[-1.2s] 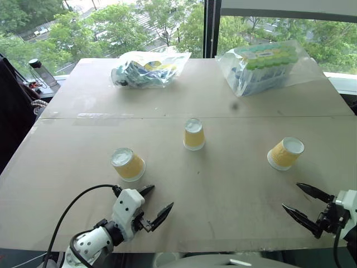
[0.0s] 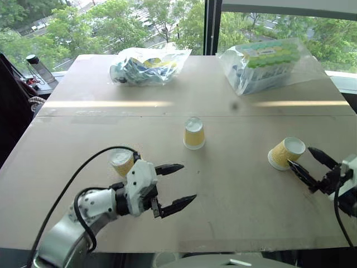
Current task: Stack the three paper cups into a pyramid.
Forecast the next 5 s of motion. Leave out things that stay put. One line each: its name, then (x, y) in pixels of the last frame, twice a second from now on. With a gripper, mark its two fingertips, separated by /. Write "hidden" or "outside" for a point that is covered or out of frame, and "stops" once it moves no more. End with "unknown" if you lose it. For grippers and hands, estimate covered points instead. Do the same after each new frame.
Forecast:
yellow paper cup: (286, 154) (286, 154) (274, 152) (236, 144) (222, 139) (216, 135) stops
left gripper: (184, 166)/(197, 195) (193, 154)/(205, 186) (184, 153)/(198, 183) (164, 146)/(181, 173) (158, 142)/(175, 168) (155, 140)/(173, 164) (148, 134)/(169, 154) (123, 137)/(151, 145) (102, 155)/(135, 153) (106, 153)/(137, 150) (109, 151)/(138, 149)
right gripper: (308, 147)/(287, 160) (301, 140)/(280, 152) (287, 140)/(268, 150) (246, 130)/(230, 142) (231, 125)/(216, 137) (225, 121)/(209, 133) (223, 120)/(208, 134) (235, 130)/(224, 152) (248, 141)/(246, 173) (246, 138)/(245, 172) (244, 136)/(243, 171)

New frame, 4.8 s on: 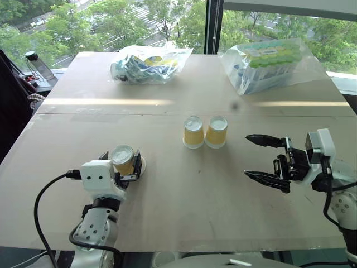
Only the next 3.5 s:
yellow paper cup: (128, 162) (127, 161) (149, 99) (182, 84) (208, 101) (207, 106) (207, 111) (207, 113)
left gripper: (108, 151)/(138, 149) (111, 149)/(136, 148) (132, 81)/(158, 88) (175, 61)/(193, 76) (211, 79)/(220, 98) (212, 84)/(220, 104) (212, 90)/(220, 109) (212, 90)/(221, 113)
right gripper: (245, 137)/(244, 171) (243, 136)/(243, 171) (259, 128)/(253, 159) (272, 125)/(260, 154) (283, 122)/(267, 150) (290, 125)/(273, 153) (297, 128)/(280, 156) (300, 129)/(283, 157)

